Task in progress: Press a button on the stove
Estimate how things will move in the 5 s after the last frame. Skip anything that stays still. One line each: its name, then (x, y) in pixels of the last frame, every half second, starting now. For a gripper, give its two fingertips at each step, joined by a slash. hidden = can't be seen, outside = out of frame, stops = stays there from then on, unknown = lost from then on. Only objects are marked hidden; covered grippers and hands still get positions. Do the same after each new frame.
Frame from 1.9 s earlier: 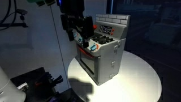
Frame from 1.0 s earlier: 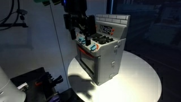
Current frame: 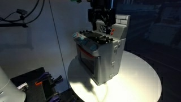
gripper: (107, 34)/(95, 31) (111, 35)/(101, 32) (111, 36)/(101, 33) (111, 39)/(102, 35) (114, 39)/(106, 34) (117, 37)/(108, 33) (117, 36)/(109, 32) (117, 36)/(111, 31) stops

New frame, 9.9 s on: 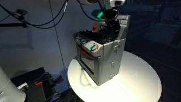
gripper: (116, 34)/(110, 30) (117, 34)/(111, 30) (117, 35)/(111, 30) (118, 35)/(112, 30) (118, 35)/(112, 31) (118, 36)/(112, 31) (119, 36)/(112, 31) (119, 36)/(113, 31) (119, 35)/(112, 31) (114, 36)/(108, 31) (104, 38)/(98, 34)

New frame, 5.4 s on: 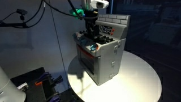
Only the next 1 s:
gripper: (94, 42)/(89, 36) (85, 41)/(80, 36) (76, 34)/(72, 31)

